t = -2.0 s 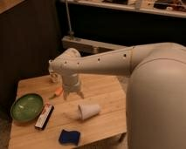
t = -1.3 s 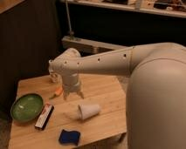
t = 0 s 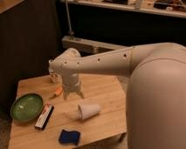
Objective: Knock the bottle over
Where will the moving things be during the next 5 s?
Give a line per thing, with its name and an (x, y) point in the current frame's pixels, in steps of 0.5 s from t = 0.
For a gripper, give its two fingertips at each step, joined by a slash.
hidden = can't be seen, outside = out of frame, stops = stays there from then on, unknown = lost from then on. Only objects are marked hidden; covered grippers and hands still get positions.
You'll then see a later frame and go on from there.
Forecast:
robot's right gripper: (65, 98)/(83, 96) (65, 98)/(83, 96) (64, 89)/(81, 88) (67, 84)/(84, 83) (67, 79)/(84, 80) (68, 72)/(84, 73) (69, 67)/(84, 68) (68, 62)/(83, 63) (67, 59)/(81, 60) (67, 57)/(78, 59) (72, 58)/(74, 59)

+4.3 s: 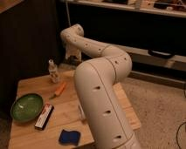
robot's right gripper: (66, 58)/(80, 59) (71, 57)/(76, 59) (71, 58)/(72, 58) (69, 58)/(69, 58) (65, 59)/(66, 59) (62, 59)/(63, 60) (61, 59)/(62, 59) (59, 58)/(60, 59) (55, 57)/(56, 58) (53, 57)/(54, 57) (51, 57)/(52, 57)

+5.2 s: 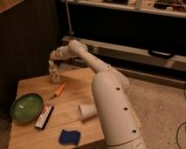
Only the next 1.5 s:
small clear plastic bottle: (53, 72) (53, 73) (54, 77) (43, 87)
orange toy carrot: (59, 90) (59, 90) (59, 90) (66, 92)
robot's right gripper: (51, 57)/(51, 57) (49, 62)/(50, 62) (51, 66)/(52, 67) (50, 68)/(52, 68)

